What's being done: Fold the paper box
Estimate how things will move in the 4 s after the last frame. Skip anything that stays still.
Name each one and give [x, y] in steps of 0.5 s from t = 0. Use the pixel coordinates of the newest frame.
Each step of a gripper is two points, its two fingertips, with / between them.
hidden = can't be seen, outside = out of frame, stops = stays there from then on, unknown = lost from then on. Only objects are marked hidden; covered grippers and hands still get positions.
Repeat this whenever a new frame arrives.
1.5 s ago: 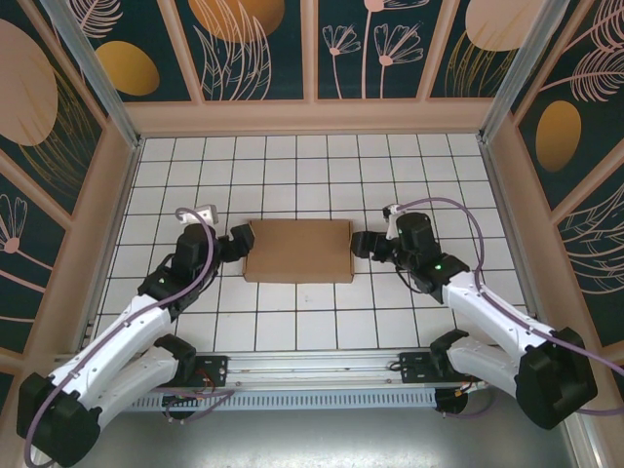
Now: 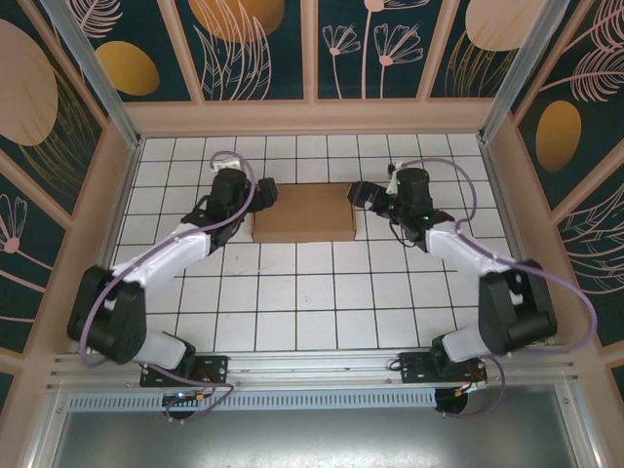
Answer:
robot's left gripper: [235, 191]/[267, 184] [157, 212]/[193, 194] [163, 229]/[200, 226] [171, 222]/[206, 218] [168, 211]/[203, 207] stops
robot's right gripper: [353, 191]/[379, 200] [393, 190]/[428, 192] [420, 217]/[458, 221] [431, 221]/[465, 229] [427, 205]/[460, 212] [420, 210]/[454, 215] stops

